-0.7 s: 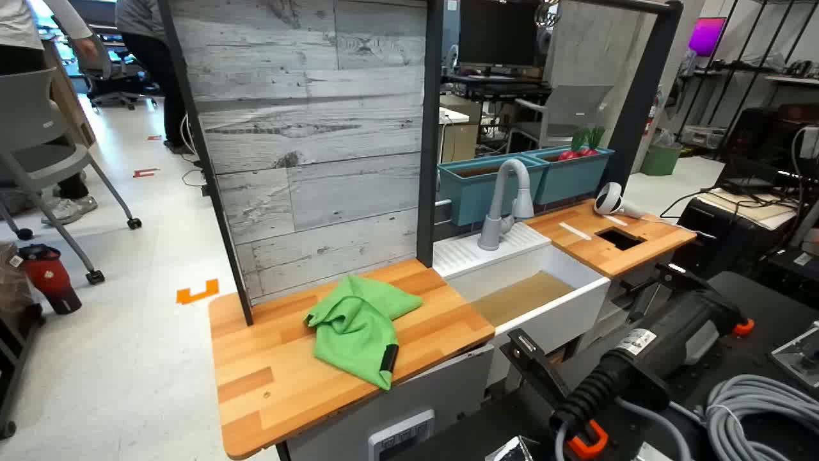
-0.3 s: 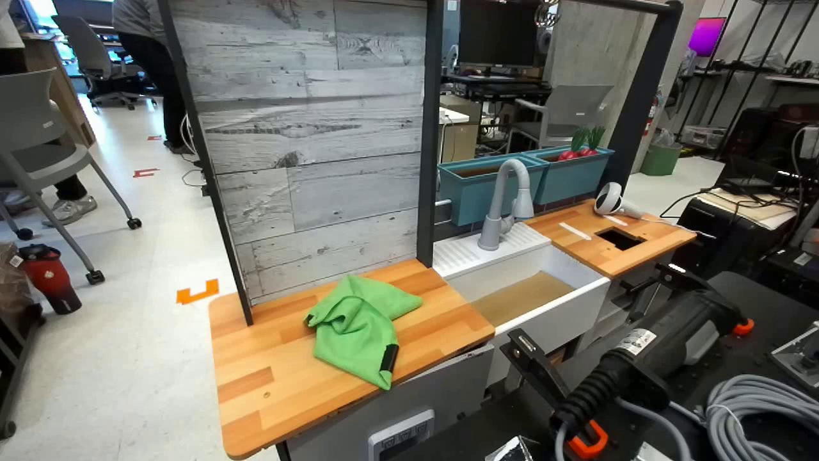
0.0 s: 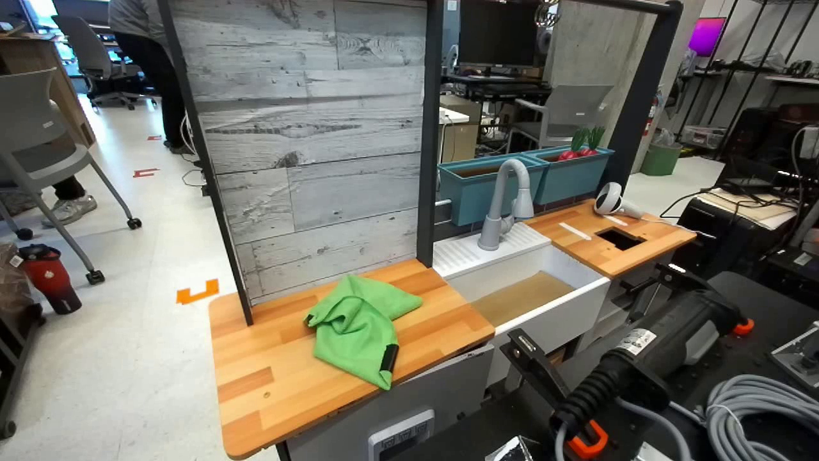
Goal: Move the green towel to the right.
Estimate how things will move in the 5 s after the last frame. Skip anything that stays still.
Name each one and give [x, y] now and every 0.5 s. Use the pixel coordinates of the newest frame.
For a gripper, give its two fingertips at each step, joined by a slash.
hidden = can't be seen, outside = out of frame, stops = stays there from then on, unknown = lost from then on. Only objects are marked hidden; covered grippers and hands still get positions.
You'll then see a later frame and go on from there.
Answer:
gripper: outside outside outside outside [671, 77]/[587, 68] [658, 84]/[575, 77] [589, 106]/[511, 97] [489, 178]/[419, 173] [417, 238]/[356, 239] [387, 285]/[332, 290] [378, 308]/[325, 315]

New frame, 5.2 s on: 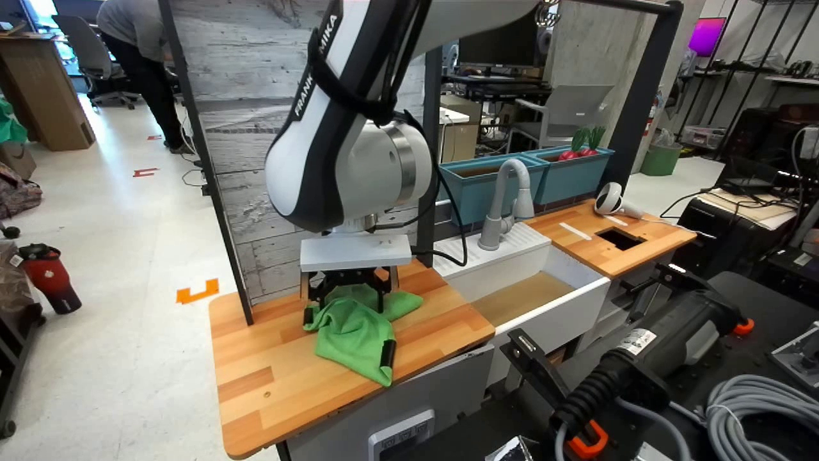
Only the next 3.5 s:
green towel: [360, 327] [365, 323] [385, 322] [430, 326] [451, 335] [464, 341] [449, 333] [442, 328]
gripper: [379, 309]/[327, 316] [381, 307]/[331, 314] [400, 309]/[352, 317] [437, 315]/[390, 324] [474, 327]/[426, 339] [476, 329]/[429, 341] [451, 311]/[404, 322] [416, 288]/[369, 295]

